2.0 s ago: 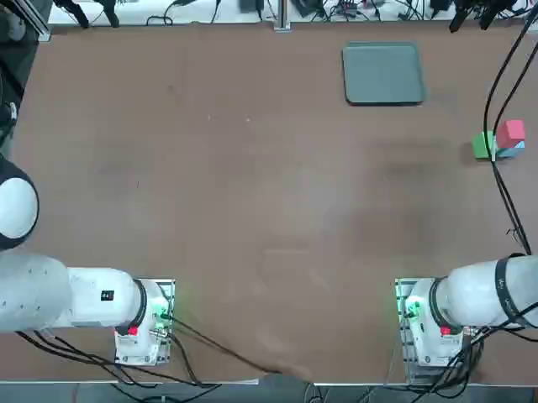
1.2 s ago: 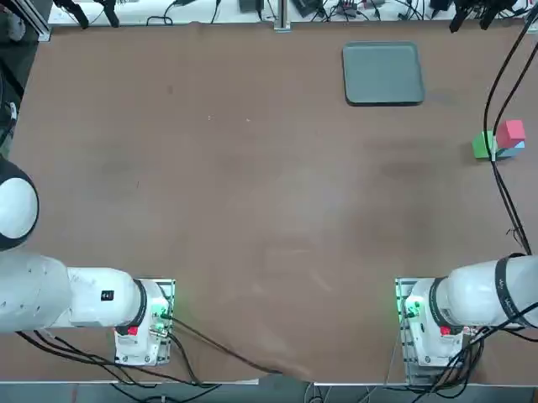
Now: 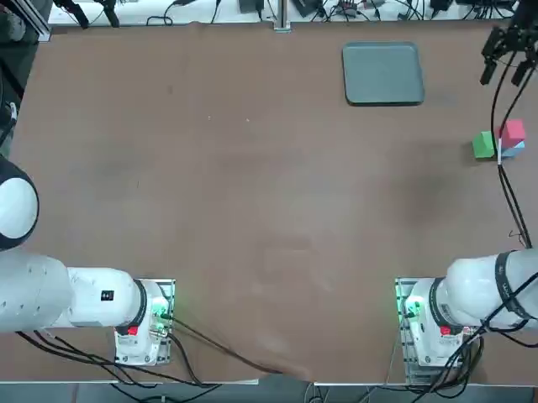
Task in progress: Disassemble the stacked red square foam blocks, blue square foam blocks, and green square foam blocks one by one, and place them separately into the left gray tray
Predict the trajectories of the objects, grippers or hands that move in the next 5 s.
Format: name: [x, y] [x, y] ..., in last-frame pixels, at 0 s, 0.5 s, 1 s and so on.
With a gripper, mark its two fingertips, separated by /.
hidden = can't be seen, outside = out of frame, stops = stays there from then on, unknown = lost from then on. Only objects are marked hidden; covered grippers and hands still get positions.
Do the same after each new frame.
red foam block: [510, 133] [510, 133] [510, 133] [510, 133] [510, 133] [510, 133] [510, 133] [510, 135] [504, 122] [480, 94] [457, 67]
right gripper: [483, 83]/[515, 85] [502, 95]/[528, 101] [514, 107]/[535, 114] [506, 117]/[529, 120] [505, 123]/[527, 125] [502, 128]/[524, 129] [498, 133]/[521, 133] [498, 139]/[519, 137] [493, 126]/[514, 122] [469, 98]/[490, 92] [445, 70]/[467, 61]

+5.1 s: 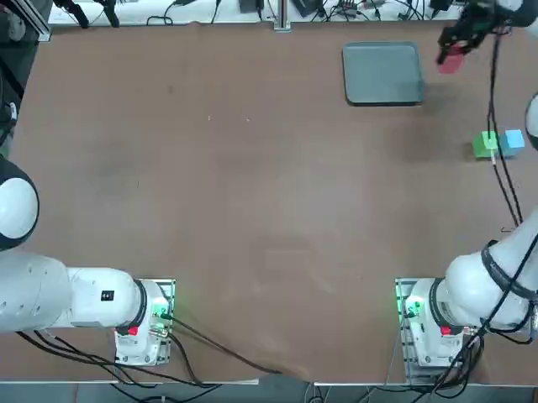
red foam block: [451, 60] [425, 59] [411, 58] stops
right gripper: [439, 63]/[461, 54] [414, 62]/[435, 55] [401, 59]/[421, 55] [398, 60]/[417, 57] [398, 53]/[419, 54] [414, 36]/[435, 39] [446, 37]/[470, 45] [475, 65]/[497, 81] [486, 103]/[503, 124] [487, 124]/[500, 147] [486, 128]/[497, 152]

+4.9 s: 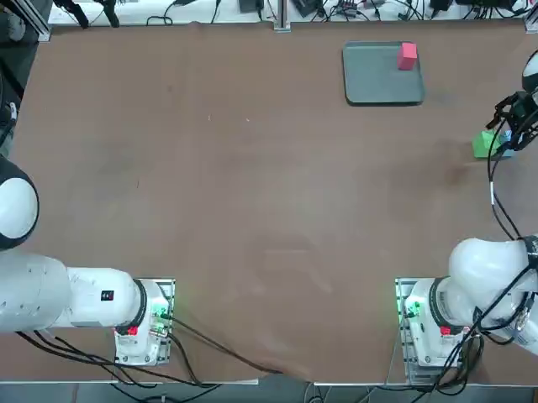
green foam block: [485, 144] [485, 144] [486, 145] [460, 120] [434, 94] [409, 68] [402, 77] [393, 80] stops
right gripper: [488, 128]/[499, 151] [483, 130]/[493, 154] [481, 134]/[491, 154] [454, 111]/[467, 125] [426, 88]/[443, 96] [399, 65]/[419, 67] [392, 76]/[412, 74] [383, 80]/[403, 76] [384, 79]/[403, 75] [386, 78]/[406, 77] [388, 71]/[408, 71]

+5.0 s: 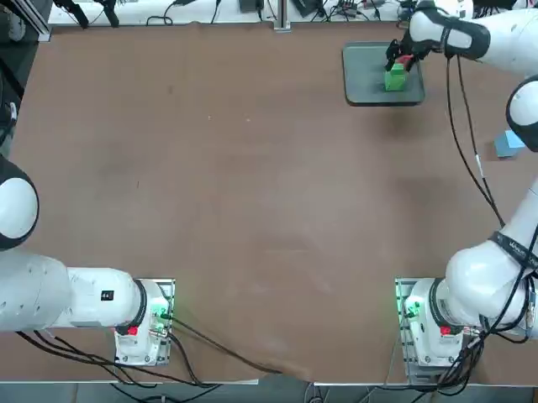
blue foam block: [509, 144] [509, 144] [509, 144] [509, 144] [509, 144] [509, 144] [509, 144] [509, 144] [509, 144] [510, 143] [508, 131]
right gripper: [388, 71]/[408, 71] [418, 51]/[441, 50] [474, 71]/[501, 76] [499, 87]/[521, 103] [503, 97]/[519, 119] [509, 121]/[520, 144] [507, 124]/[518, 148] [504, 127]/[515, 151] [504, 129]/[514, 152] [502, 131]/[511, 153] [498, 121]/[510, 141]

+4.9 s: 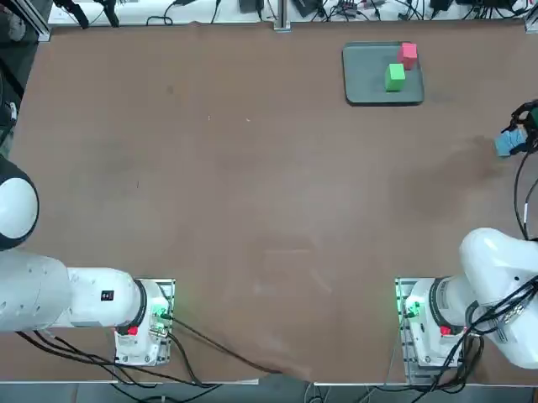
blue foam block: [510, 142] [499, 98] [439, 74] [398, 71] [375, 73] [367, 76] stops
right gripper: [502, 132]/[511, 153] [488, 89]/[506, 106] [429, 70]/[450, 72] [388, 69]/[409, 65] [366, 73]/[385, 68] [359, 77]/[378, 74] [357, 77]/[376, 76] [365, 68]/[385, 67] [392, 51]/[416, 48] [419, 34]/[446, 30] [433, 25]/[461, 21]

